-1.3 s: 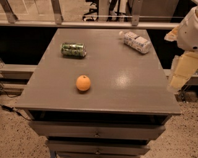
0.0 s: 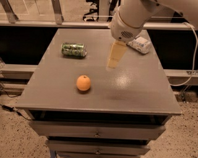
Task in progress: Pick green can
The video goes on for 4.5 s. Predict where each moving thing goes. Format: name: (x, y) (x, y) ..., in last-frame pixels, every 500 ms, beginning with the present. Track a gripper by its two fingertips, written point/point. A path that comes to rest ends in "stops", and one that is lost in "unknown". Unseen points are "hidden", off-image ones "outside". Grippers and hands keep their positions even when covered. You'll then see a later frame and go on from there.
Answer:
green can: (74, 50) (74, 50) (74, 50) (74, 50) (74, 50) (74, 50) (74, 49) (73, 48) (75, 43) (78, 39)
robot gripper: (110, 69)/(109, 27) (98, 67)/(100, 29) (86, 64)/(92, 31) (76, 62)/(84, 33) (72, 62)/(79, 35) (68, 62)/(74, 37) (68, 59)/(73, 41) (69, 55)/(73, 43) (71, 50)/(75, 38) (73, 46)/(76, 33)

